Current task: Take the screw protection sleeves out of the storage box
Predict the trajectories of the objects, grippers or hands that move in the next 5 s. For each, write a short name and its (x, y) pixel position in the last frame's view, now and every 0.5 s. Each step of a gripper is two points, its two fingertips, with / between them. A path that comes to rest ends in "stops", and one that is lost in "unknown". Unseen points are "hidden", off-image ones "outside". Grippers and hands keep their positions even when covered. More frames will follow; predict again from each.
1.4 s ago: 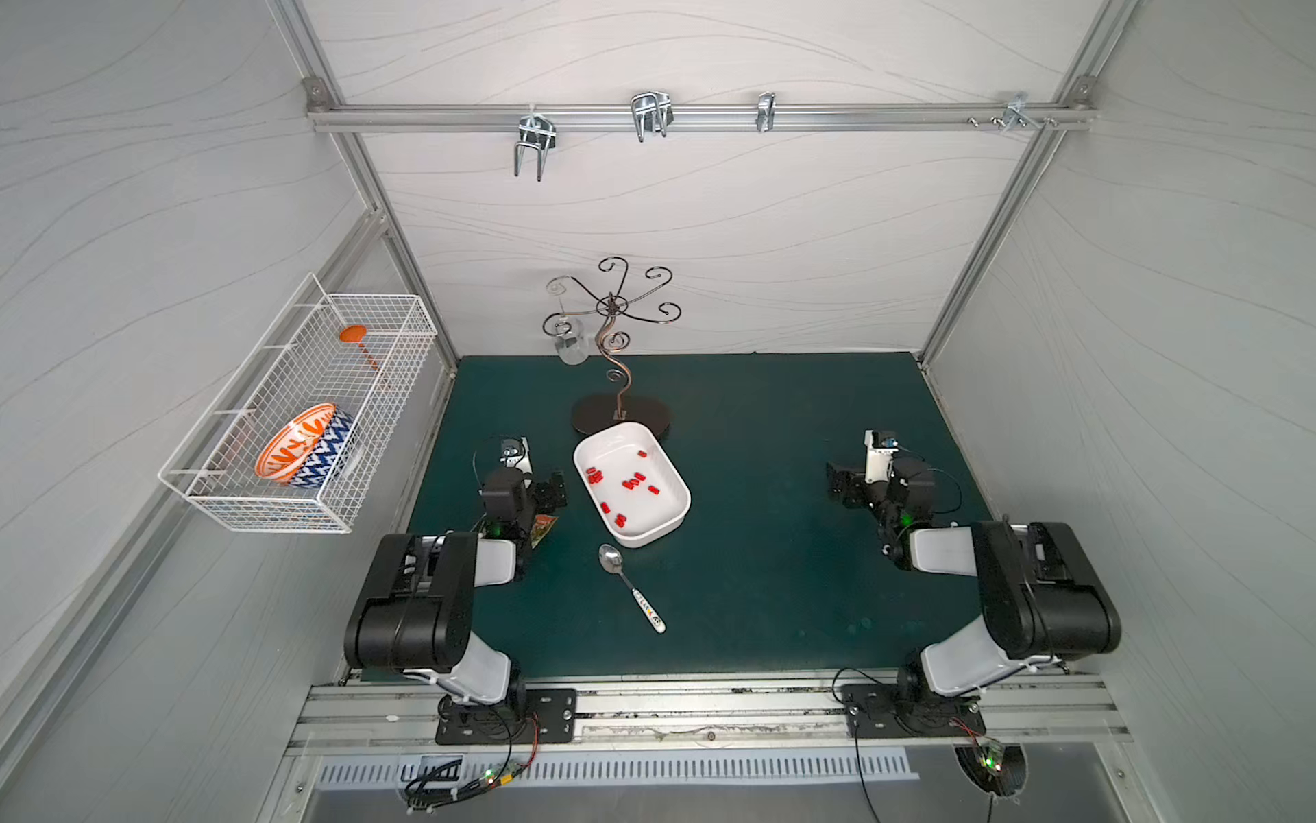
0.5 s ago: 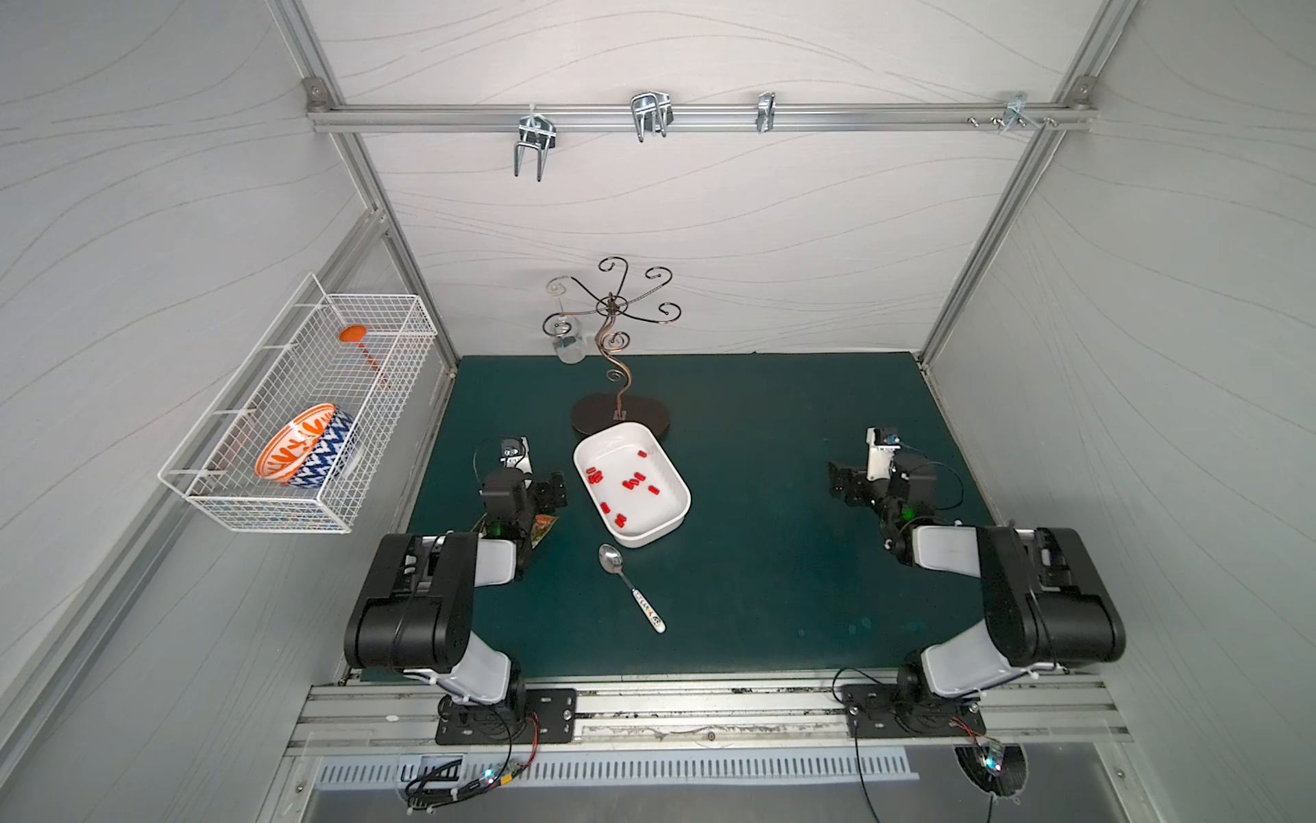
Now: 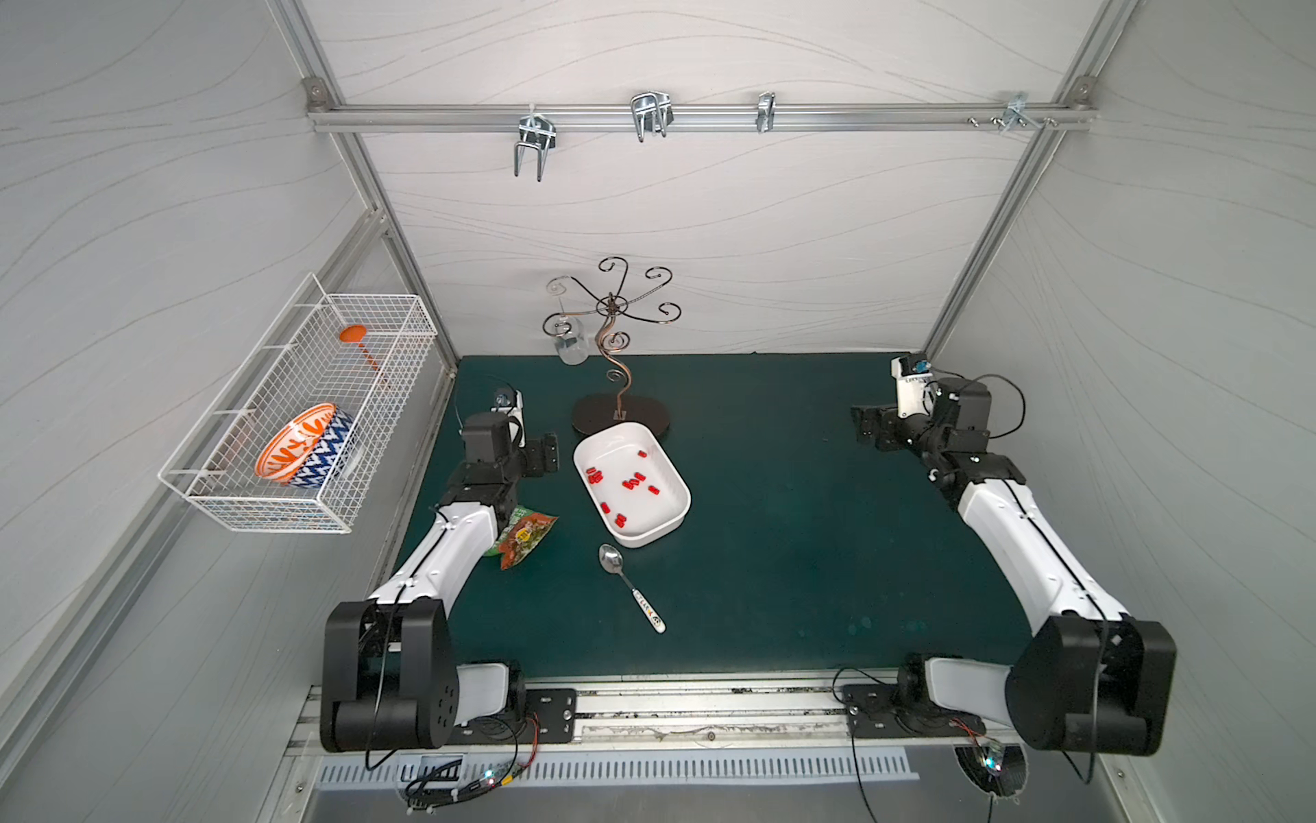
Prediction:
robot's left gripper: (503, 442)/(554, 441) (550, 498)/(589, 514) (570, 496)/(607, 499) (588, 499)/(621, 501) (606, 504)/(637, 511) (597, 504)/(618, 511) (583, 497)/(603, 506) (618, 483)/(636, 499) (623, 488)/(637, 505) stops
robot's right gripper: (854, 411)/(904, 404) (734, 505)/(751, 462) (695, 552)/(700, 507) (675, 564)/(677, 519) (682, 590)/(681, 543) (722, 551)/(728, 507) (735, 550)/(744, 509) (748, 531)/(762, 493) stops

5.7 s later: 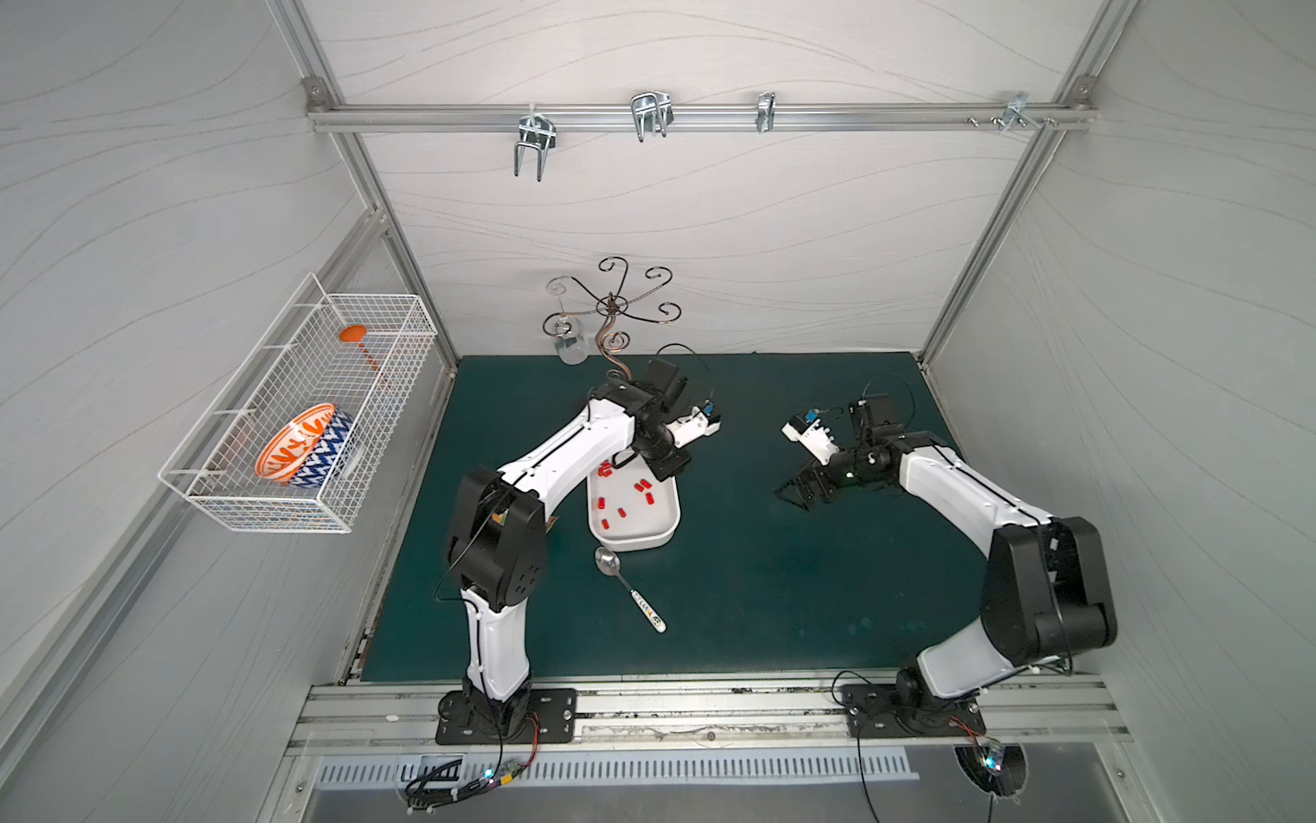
robot's left gripper: (676, 465)/(682, 474) (722, 483)/(727, 492) (718, 474)/(731, 494) (698, 458)/(717, 483) (627, 477)/(650, 500) (617, 482)/(632, 504) (627, 481)/(630, 500) (638, 489)/(639, 503) (642, 485)/(643, 499) (643, 490)/(643, 494) (636, 480)/(636, 481)
robot's right gripper: (778, 494)/(802, 468) (819, 472)/(853, 458) (808, 476)/(841, 459) (803, 475)/(836, 455) (737, 502)/(750, 460) (724, 515)/(736, 475) (749, 490)/(765, 455) (748, 490)/(764, 456) (748, 490)/(764, 456) (747, 490)/(764, 456) (763, 477)/(782, 446)

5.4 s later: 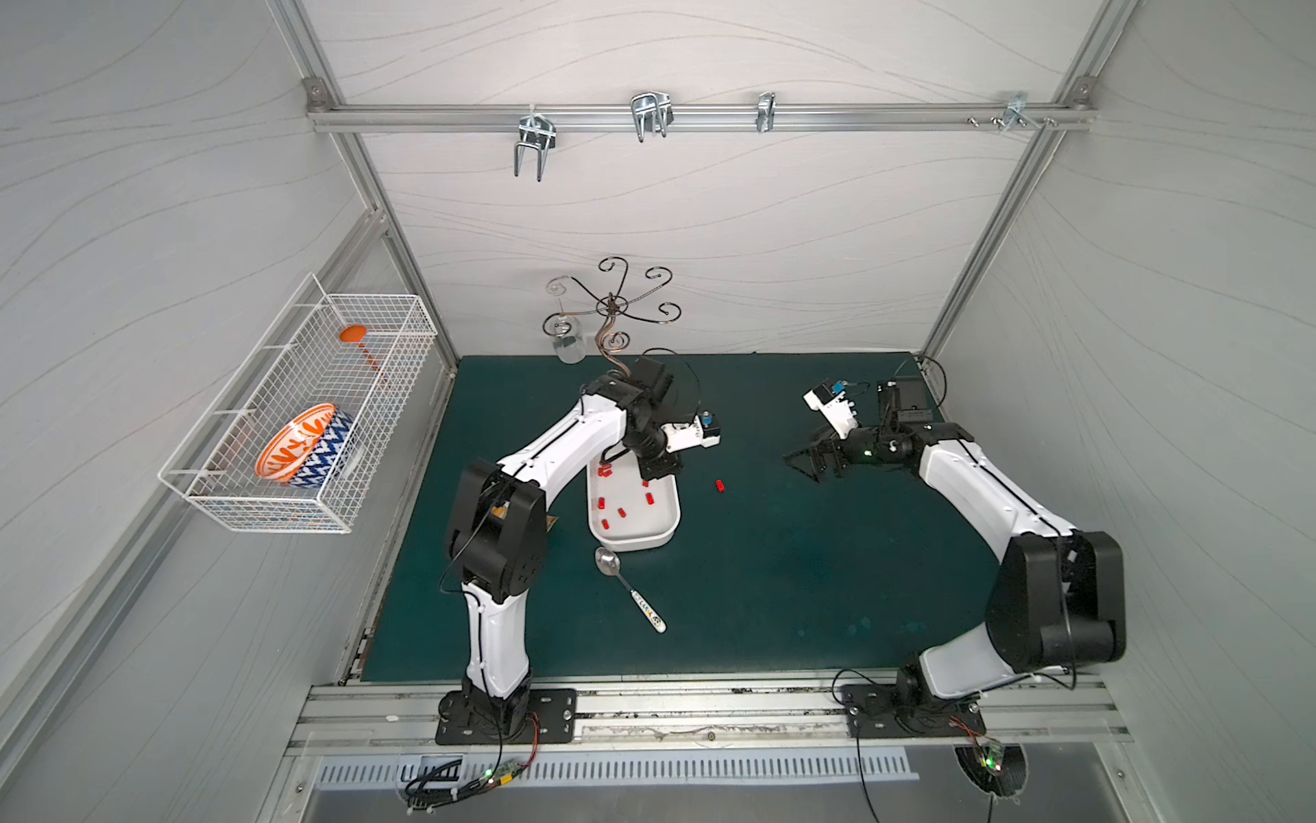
robot's left gripper: (680, 473)/(680, 474) (717, 472)/(718, 473) (723, 465)/(727, 473) (713, 464)/(720, 477) (641, 457)/(655, 467) (637, 477)/(652, 484) (637, 479)/(653, 486) (642, 478)/(655, 484) (645, 479)/(650, 481) (649, 476)/(650, 477) (710, 471)/(710, 472)
robot's right gripper: (787, 461)/(812, 437) (811, 451)/(844, 433) (812, 450)/(845, 433) (811, 451)/(844, 433) (794, 457)/(825, 436) stops

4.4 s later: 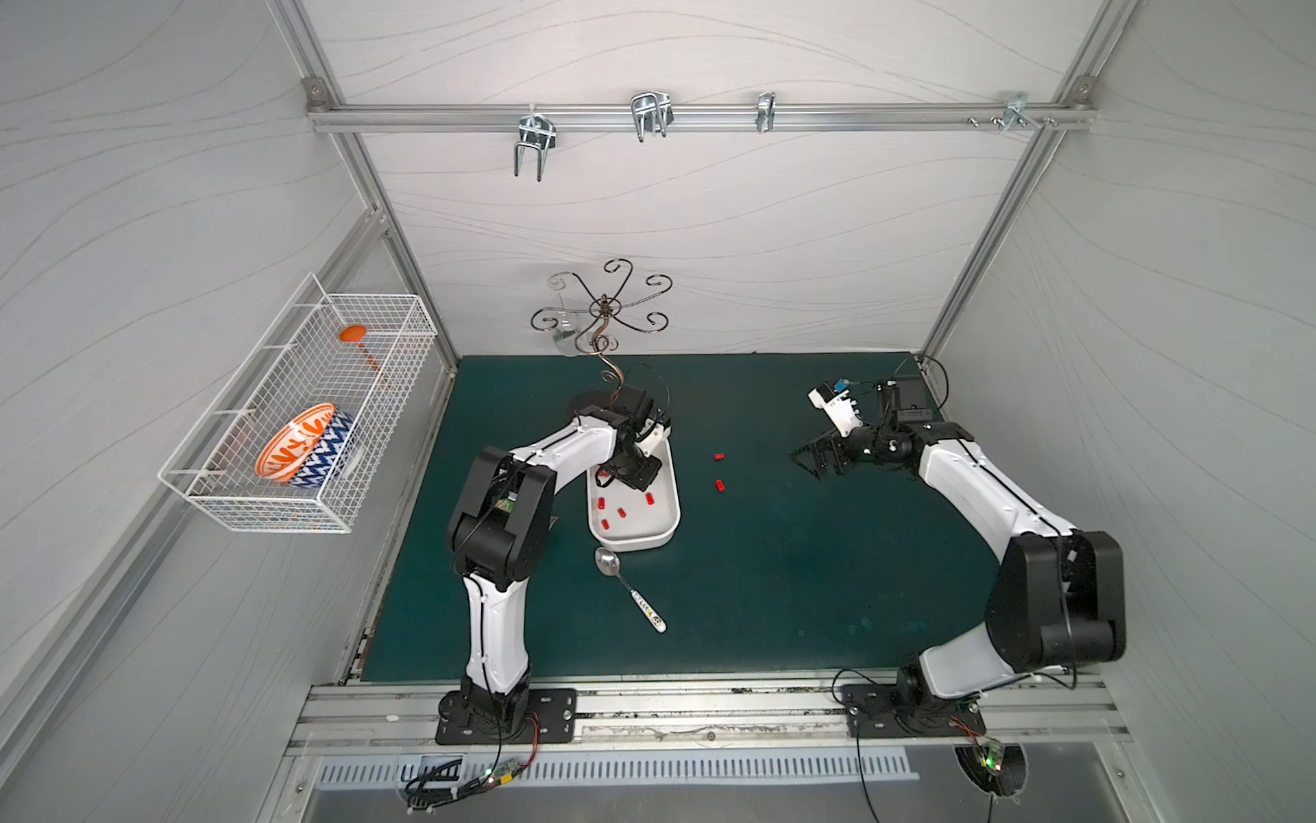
robot's left gripper: (646, 482)/(647, 483) (693, 470)/(694, 470) (738, 479)/(740, 481) (739, 478)/(745, 485) (732, 476)/(741, 486) (662, 472)/(674, 483) (636, 493)/(650, 506) (643, 488)/(657, 501) (642, 490)/(655, 502) (643, 491)/(647, 495) (641, 485)/(645, 488)
robot's right gripper: (793, 457)/(823, 436) (794, 457)/(823, 434) (818, 445)/(851, 426) (818, 445)/(851, 426) (818, 445)/(851, 426) (805, 449)/(836, 427) stops

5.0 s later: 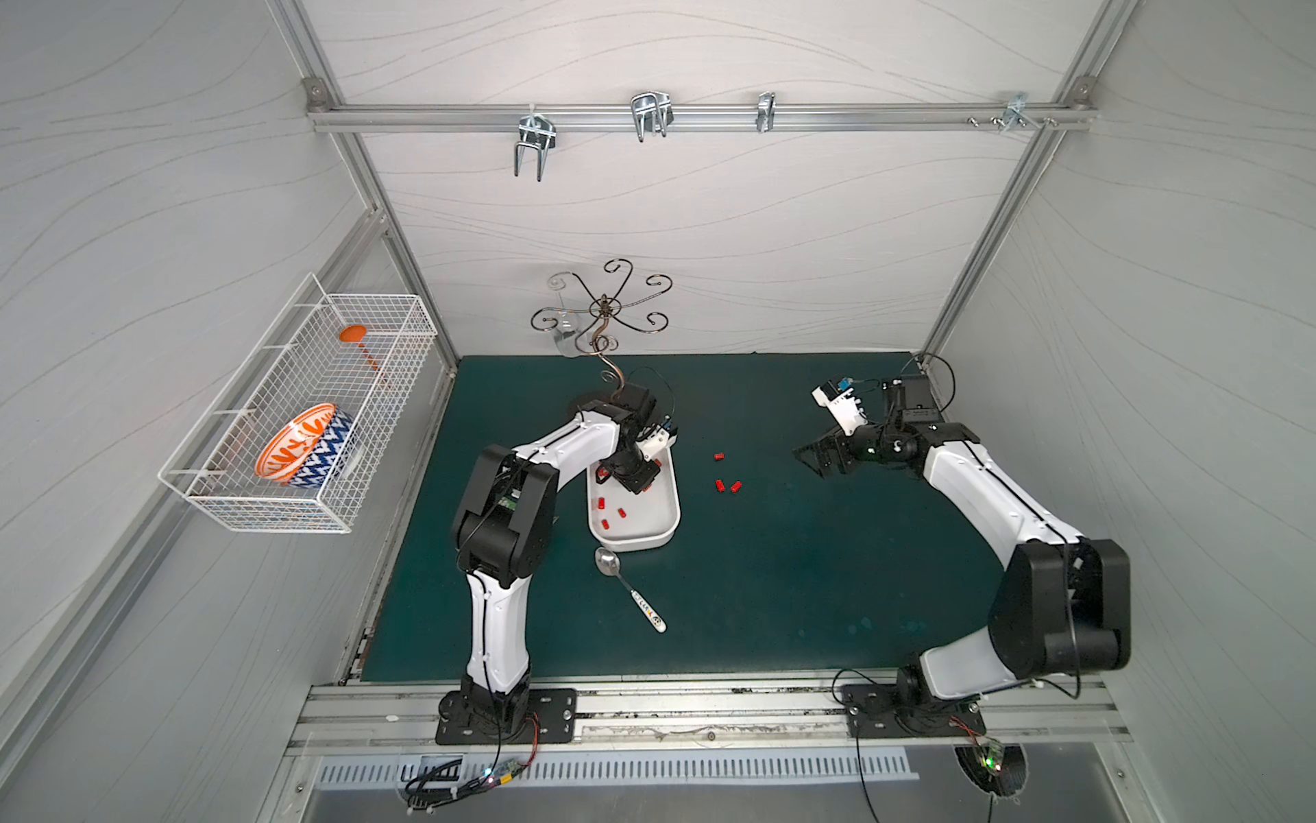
robot's left gripper: (641, 485)/(645, 488) (640, 481)/(652, 491) (644, 487)/(649, 491) (641, 479)/(643, 480) (661, 469)/(662, 470) (699, 474)/(701, 476) (716, 471)/(718, 473) (708, 473)/(714, 479) (704, 465)/(713, 475) (636, 461)/(651, 474) (615, 468)/(625, 479)
robot's right gripper: (797, 455)/(828, 432) (797, 455)/(828, 432) (797, 455)/(828, 432) (797, 455)/(828, 432) (784, 458)/(812, 433) (771, 496)/(790, 464) (802, 472)/(823, 446) (782, 484)/(801, 457) stops

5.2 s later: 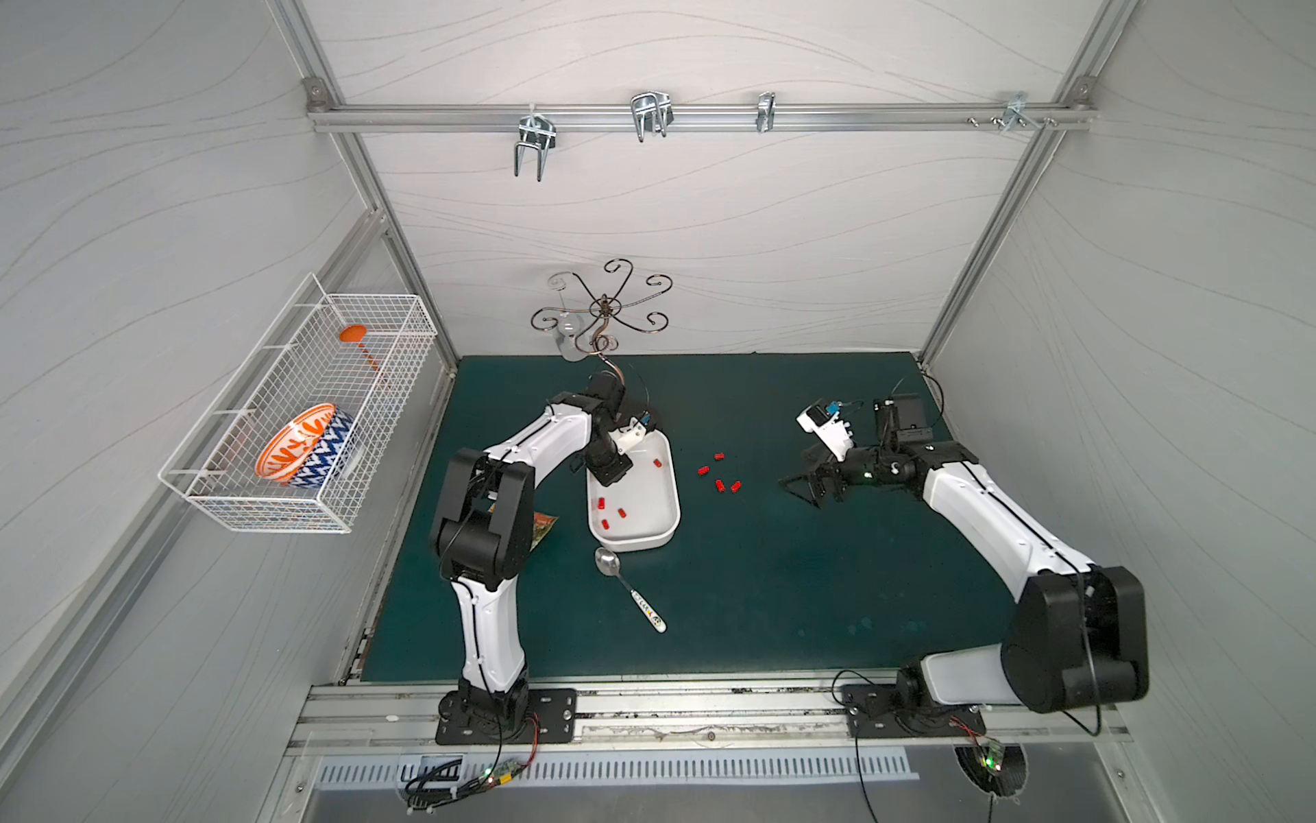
robot's left gripper: (613, 473)/(621, 482) (610, 473)/(616, 480) (610, 474)/(615, 480) (610, 471)/(614, 479) (618, 482)/(618, 482) (611, 475)/(618, 484) (607, 479)/(615, 491) (605, 479)/(612, 490) (607, 482)/(609, 486) (614, 476)/(616, 478) (654, 471)/(655, 473)

